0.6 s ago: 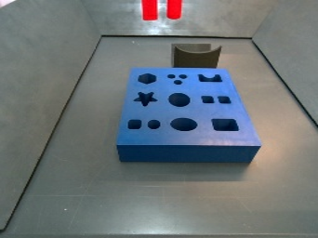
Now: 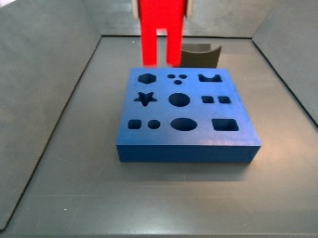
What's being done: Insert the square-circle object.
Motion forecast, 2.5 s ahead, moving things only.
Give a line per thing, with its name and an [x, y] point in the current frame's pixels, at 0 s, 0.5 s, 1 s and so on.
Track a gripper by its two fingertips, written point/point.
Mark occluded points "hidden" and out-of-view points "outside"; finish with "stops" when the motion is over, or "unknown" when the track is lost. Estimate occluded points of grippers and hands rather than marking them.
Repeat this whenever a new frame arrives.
red two-pronged peg: [161, 27] [158, 63] [155, 90] [143, 98] [141, 101] [139, 118]
robot gripper: [136, 18]/[189, 18] [136, 64]/[181, 65] [134, 90]/[175, 90] [121, 99]/[164, 99] [120, 102]/[161, 102] [120, 118]/[158, 120]

